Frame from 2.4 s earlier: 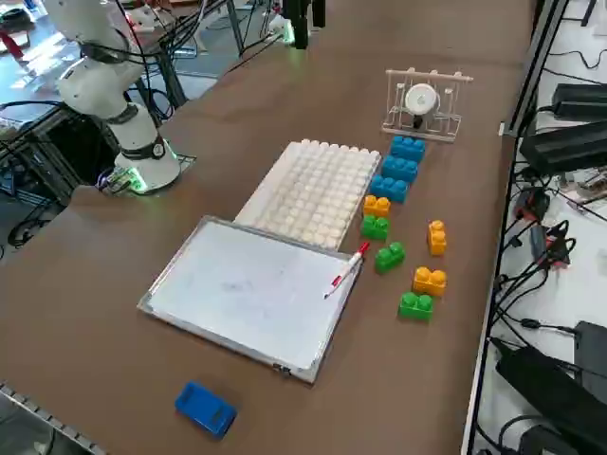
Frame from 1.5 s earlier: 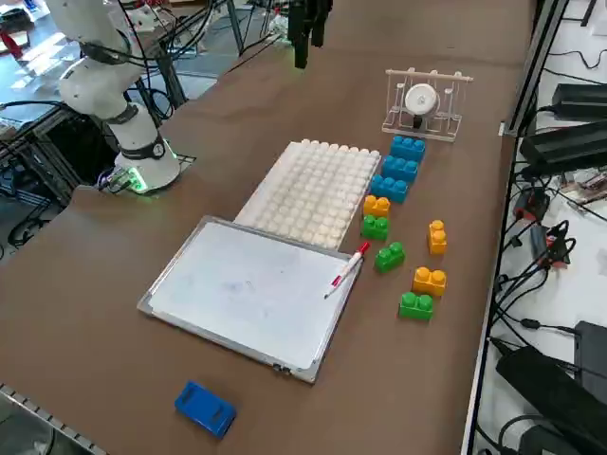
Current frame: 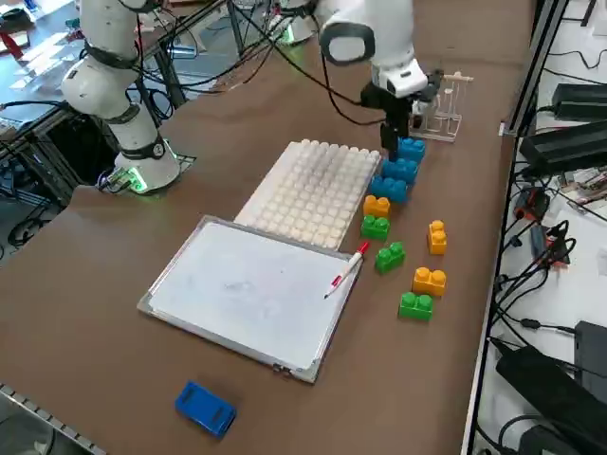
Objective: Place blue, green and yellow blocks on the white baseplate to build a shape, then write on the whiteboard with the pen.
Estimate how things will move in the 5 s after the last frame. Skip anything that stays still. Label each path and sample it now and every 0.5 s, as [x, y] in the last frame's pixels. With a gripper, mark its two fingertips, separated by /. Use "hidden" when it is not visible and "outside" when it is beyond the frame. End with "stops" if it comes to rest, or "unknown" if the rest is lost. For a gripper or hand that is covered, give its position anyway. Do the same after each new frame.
blue block: [388, 189] [388, 189] [388, 189] [388, 189] [388, 189] [387, 191] [393, 182] [382, 159] [356, 124] [333, 110] [315, 116]
gripper: [393, 159]/[404, 137] [394, 183]/[404, 162] [389, 190]/[399, 169] [386, 193]/[396, 172] [382, 198]/[391, 178] [385, 195]/[389, 186] [388, 192]/[392, 183] [395, 171]/[399, 162] [366, 135]/[367, 125] [331, 110]/[329, 100] [312, 119]/[309, 109]

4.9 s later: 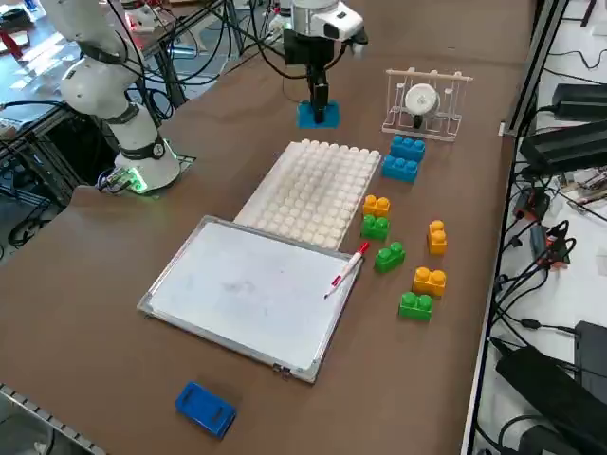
blue block: [318, 115] [305, 119] [293, 124] [281, 129] [277, 146] [275, 155] [274, 160] [275, 164] [277, 168] [277, 171] [276, 174]
gripper: [318, 121]/[315, 112] [291, 118]/[287, 108] [279, 130]/[273, 121] [285, 133]/[276, 127] [283, 149]/[272, 145] [282, 156]/[270, 154] [280, 162]/[269, 159] [281, 166]/[270, 164] [284, 171]/[272, 170] stops

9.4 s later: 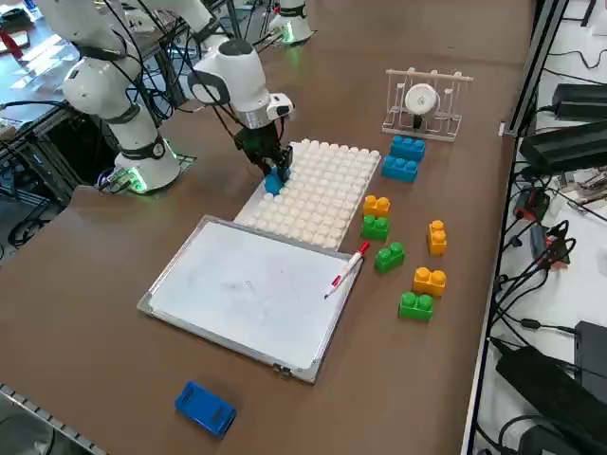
gripper: [283, 182]/[272, 180] [283, 182]/[272, 180] [286, 187]/[264, 183] [288, 180]/[262, 174] [294, 162]/[268, 153] [327, 157]/[305, 143] [369, 169]/[351, 152] [384, 187]/[377, 164] [374, 210]/[375, 185] [370, 218]/[373, 195] [371, 218]/[373, 203]

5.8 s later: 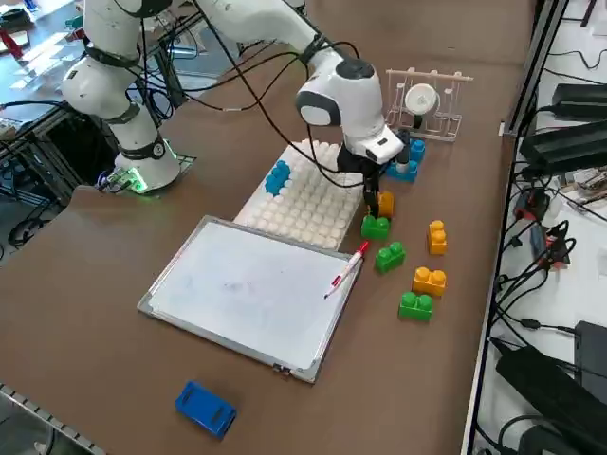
yellow block: [380, 203] [355, 190] [329, 177] [303, 164] [301, 167] [299, 169] stops
gripper: [374, 211]/[376, 200] [359, 183]/[361, 172] [326, 173]/[330, 163] [298, 171]/[304, 161] [293, 173]/[298, 164] [292, 177]/[298, 167] [291, 178]/[296, 168] [290, 179]/[296, 169] [291, 180]/[297, 171] [290, 184]/[298, 170] [292, 184]/[303, 163]

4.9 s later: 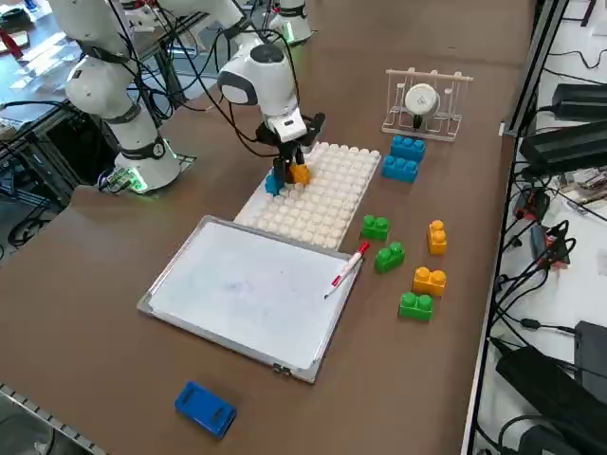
gripper: [290, 185]/[302, 165] [299, 172]/[310, 151] [323, 163]/[333, 140] [362, 166]/[371, 143] [383, 169]/[394, 147] [388, 177]/[398, 157] [392, 177]/[403, 157] [393, 181]/[400, 167] [397, 176]/[402, 167] stops

